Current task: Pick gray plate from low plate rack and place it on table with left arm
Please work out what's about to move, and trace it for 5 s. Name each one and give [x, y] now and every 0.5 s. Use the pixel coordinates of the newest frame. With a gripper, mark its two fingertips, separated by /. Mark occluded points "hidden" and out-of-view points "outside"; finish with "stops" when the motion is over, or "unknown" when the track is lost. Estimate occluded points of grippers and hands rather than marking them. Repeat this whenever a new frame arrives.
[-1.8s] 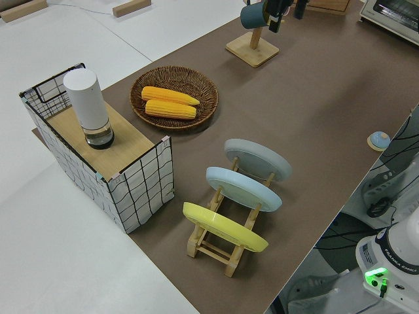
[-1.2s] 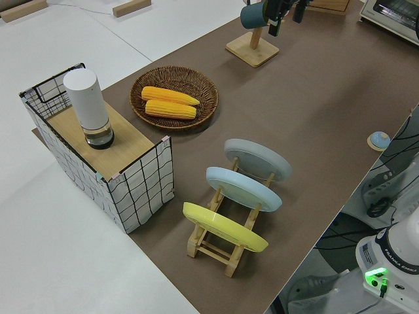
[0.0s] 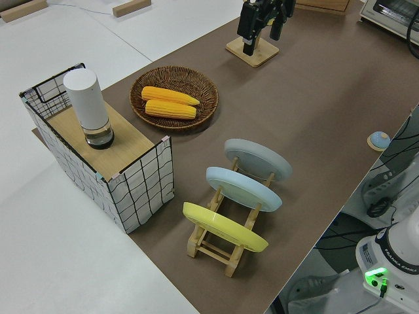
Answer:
gray plate: [258, 160] [258, 160] [258, 160] [258, 160] [258, 160] [258, 160] [259, 159] [259, 156] [260, 143] [261, 130] [269, 115]
robot's left gripper: [273, 39]/[248, 53] [265, 57]/[241, 71] [262, 85]/[239, 102] [265, 109]/[244, 128] [268, 125]/[247, 144] [265, 142]/[244, 162] [261, 152]/[249, 163] [257, 156]/[254, 159] [258, 153]/[255, 155] [257, 132]/[254, 134] [262, 108]/[259, 110]

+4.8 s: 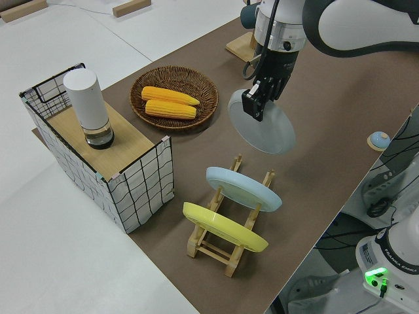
gray plate: [262, 122] [279, 104] [295, 90] [302, 93] [310, 95] [312, 104] [309, 118] [307, 123] [305, 127] [305, 129] [305, 132]
robot's left gripper: [259, 117]/[256, 119] [273, 97]/[270, 100] [290, 87]/[288, 90] [301, 88]/[298, 91] [307, 95]/[305, 98] [307, 108]/[304, 111] [305, 121]/[303, 124] [301, 130]/[299, 132] [300, 130]/[297, 133] [305, 124]/[290, 141] [301, 113]/[282, 135]

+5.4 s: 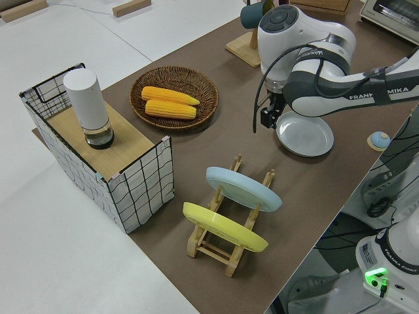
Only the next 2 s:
robot's left gripper: [291, 94]/[271, 115] [294, 55]/[273, 74] [308, 40]/[285, 58] [312, 40]/[288, 53] [308, 42]/[284, 55]

